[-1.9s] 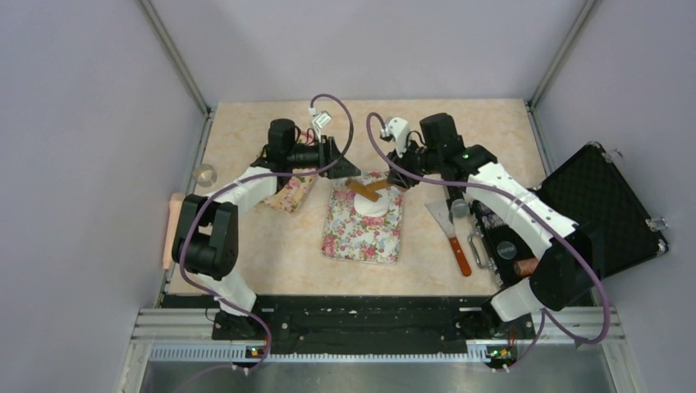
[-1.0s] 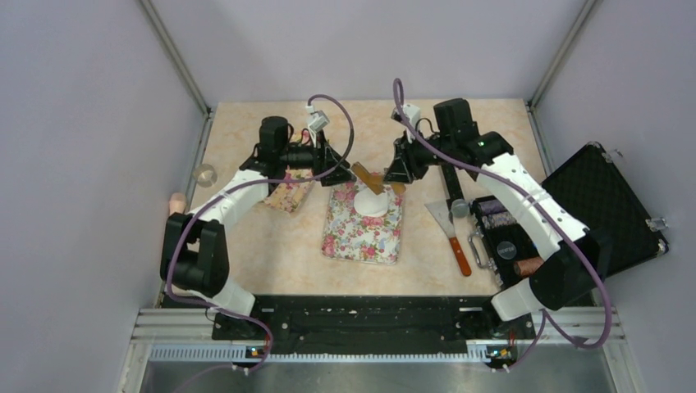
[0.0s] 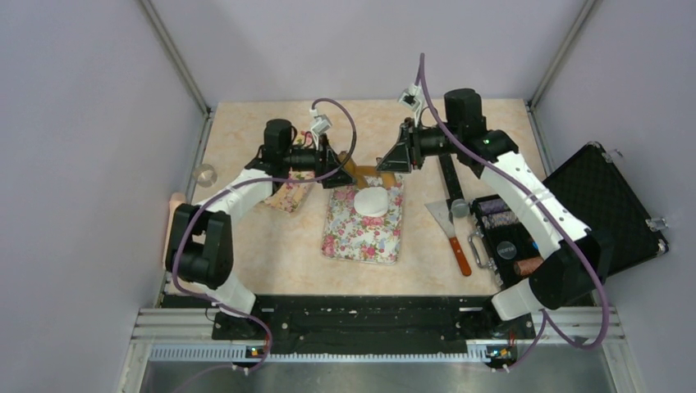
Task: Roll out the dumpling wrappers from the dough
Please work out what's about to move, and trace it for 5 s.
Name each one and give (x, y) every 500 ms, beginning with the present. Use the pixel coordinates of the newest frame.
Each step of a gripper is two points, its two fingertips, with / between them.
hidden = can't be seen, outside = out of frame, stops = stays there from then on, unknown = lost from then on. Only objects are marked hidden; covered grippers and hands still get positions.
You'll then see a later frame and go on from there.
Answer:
wooden double-ended roller: (368, 172) (369, 177) (370, 181) (372, 184) (374, 188) (377, 192) stops
left gripper: (353, 182)/(356, 172) (358, 184)/(360, 177) (358, 183)/(360, 177) (355, 181)/(357, 176) (353, 180)/(354, 175) (350, 178)/(351, 174) (344, 184)/(346, 179) (338, 188)/(340, 183) stops
right gripper: (377, 167)/(377, 174) (385, 166)/(386, 172) (385, 170)/(388, 177) (384, 176)/(387, 183) (382, 182)/(385, 188) (380, 187)/(384, 194) stops

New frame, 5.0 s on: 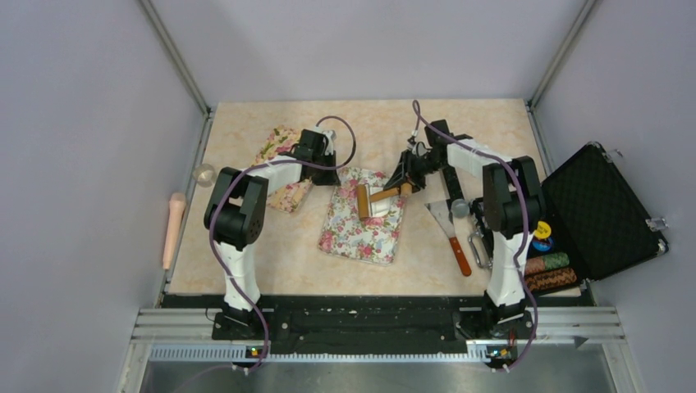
wooden double-ended roller: (381, 195) (386, 194) (382, 193) (380, 193) (379, 193) (384, 179) (389, 168) (386, 177) (384, 185) (380, 195) (379, 187)
right gripper: (384, 189)/(387, 196) (389, 187)/(392, 195) (386, 186)/(389, 193) (386, 183)/(390, 191) (386, 181)/(390, 188) (384, 166)/(391, 171) (381, 154)/(391, 158) (377, 163)/(387, 165) (372, 171)/(383, 173) (369, 181)/(380, 182) (368, 176)/(378, 177)

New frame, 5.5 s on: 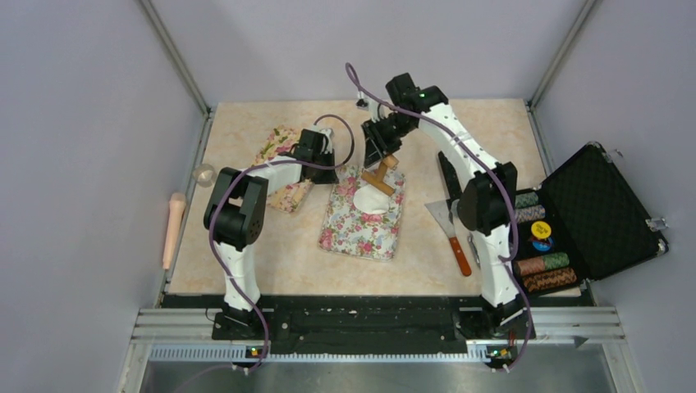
wooden double-ended roller: (381, 174) (380, 187) (380, 200) (382, 209) (386, 223) (389, 217) (391, 192) (396, 177) (405, 171) (407, 169) (405, 175)
left gripper: (337, 185)/(339, 180) (337, 185)/(339, 180) (337, 185)/(339, 180) (337, 185)/(339, 180) (337, 185)/(339, 180) (339, 180)/(341, 175) (344, 170)/(345, 166) (347, 167)/(348, 163) (349, 170)/(351, 165) stops
right gripper: (367, 166)/(376, 168) (364, 183)/(374, 183) (361, 199)/(371, 198) (364, 219)/(373, 214) (368, 244)/(375, 237) (368, 236)/(375, 231) (365, 197)/(372, 196) (364, 181)/(373, 180) stops

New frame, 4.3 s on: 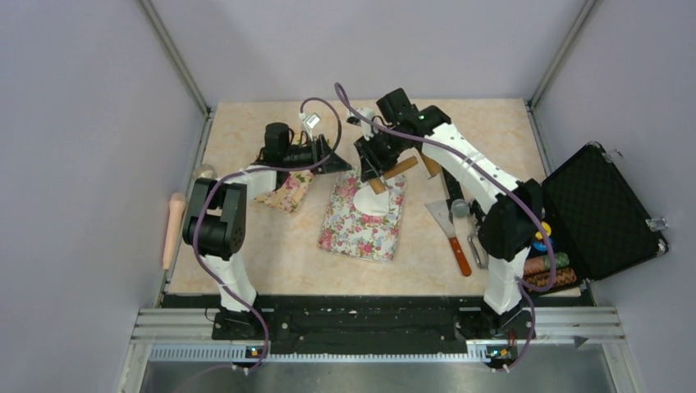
wooden double-ended roller: (408, 166) (406, 172) (411, 182) (420, 190) (420, 190) (420, 192) (414, 181) (408, 168) (401, 155) (403, 151) (393, 160)
metal scraper with wooden handle: (449, 235) (449, 235) (449, 235) (449, 235) (449, 235) (449, 235) (450, 243) (452, 251) (453, 260) stops
left gripper: (350, 170)/(352, 166) (349, 173)/(352, 168) (349, 175)/(351, 170) (349, 176)/(351, 172) (349, 176)/(351, 171) (348, 175)/(350, 171) (356, 173)/(358, 167) (366, 171)/(366, 163) (375, 169)/(374, 159) (386, 180)/(385, 168) (389, 181)/(389, 172)
right gripper: (362, 181)/(376, 177) (364, 184)/(378, 179) (363, 186)/(379, 179) (383, 190)/(397, 189) (415, 194)/(421, 204) (414, 191)/(419, 202) (410, 176)/(415, 186) (405, 159)/(411, 167) (400, 142)/(407, 149) (401, 138)/(410, 145) (392, 147)/(401, 153)

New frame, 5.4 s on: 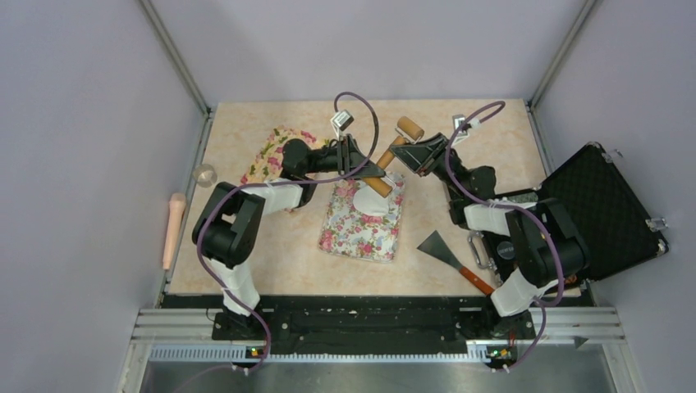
wooden double-ended roller: (389, 158) (389, 161) (388, 164) (387, 164) (386, 172) (388, 180) (389, 183) (385, 189) (380, 193) (375, 197) (370, 199)
left gripper: (384, 177)/(385, 170) (383, 179)/(384, 172) (382, 180)/(383, 174) (376, 175)/(377, 168) (355, 166)/(356, 160) (344, 170)/(346, 165) (340, 179)/(343, 175) stops
right gripper: (390, 149)/(398, 155) (384, 153)/(394, 159) (378, 157)/(391, 164) (375, 159)/(388, 166) (375, 171)/(387, 176) (377, 178)/(388, 184) (378, 181)/(389, 187) (374, 185)/(386, 192) (369, 189)/(380, 196) (364, 193)/(376, 201) (360, 196)/(372, 203)

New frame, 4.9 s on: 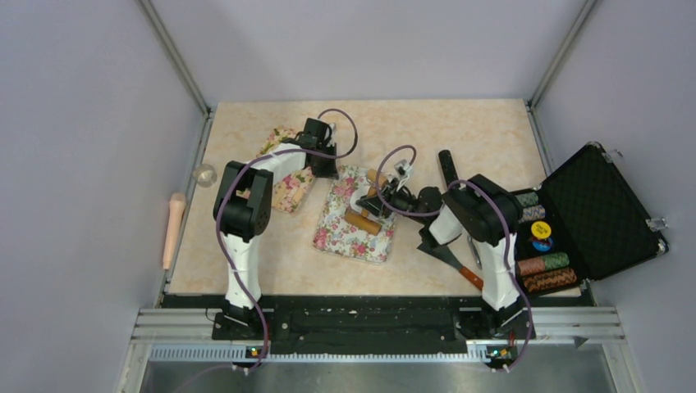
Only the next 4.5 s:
wooden double-ended roller: (369, 203) (378, 183) (381, 186) (378, 190) (379, 190) (379, 189) (386, 184) (383, 189) (377, 194) (371, 199)
right gripper: (358, 201)/(370, 207) (368, 179)/(380, 186) (369, 181)/(381, 189) (367, 187)/(378, 193) (367, 186)/(379, 193) (368, 186)/(380, 192) (375, 180)/(386, 188) (371, 185)/(383, 192) (366, 190)/(378, 197) (360, 196)/(372, 203)

